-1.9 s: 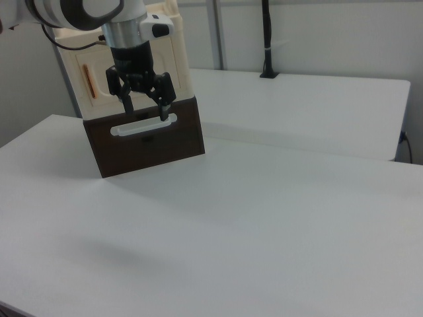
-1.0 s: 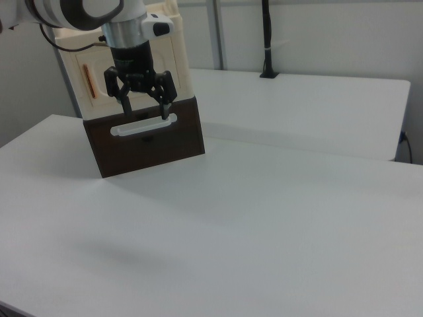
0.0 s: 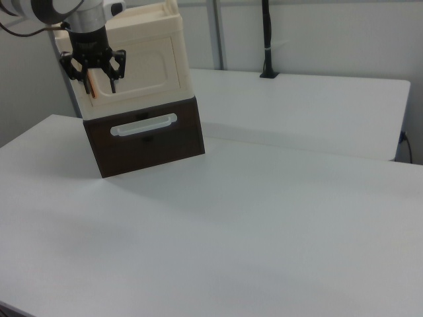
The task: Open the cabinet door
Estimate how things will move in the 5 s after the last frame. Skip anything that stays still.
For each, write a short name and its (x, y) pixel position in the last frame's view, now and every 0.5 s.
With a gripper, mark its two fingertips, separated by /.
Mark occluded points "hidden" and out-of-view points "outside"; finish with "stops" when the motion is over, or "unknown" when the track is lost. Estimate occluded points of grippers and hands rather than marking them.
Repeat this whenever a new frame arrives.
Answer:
gripper: (114, 92)/(91, 93) (100, 76)/(79, 78) (97, 73)/(91, 74) (95, 74)/(87, 75) (98, 69)/(87, 71) (93, 68)/(83, 70) (93, 72)/(81, 74) (93, 72)/(81, 74) (91, 76)/(85, 77) stops

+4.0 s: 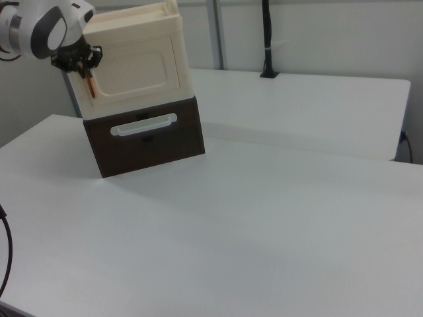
cream cabinet door with copper handle: (130, 71) (130, 73) (131, 74) (136, 76) (147, 79) (159, 81) (171, 80) (182, 79) (190, 78) stops
gripper: (91, 76)/(85, 77) (90, 76)/(86, 77) (91, 76)/(86, 77) (98, 85)/(92, 85) (129, 98)/(115, 99) (177, 100)/(141, 101) (201, 97)/(167, 98) (224, 91)/(190, 92) (235, 86)/(201, 88) (199, 98)/(161, 96) (143, 112)/(109, 107)

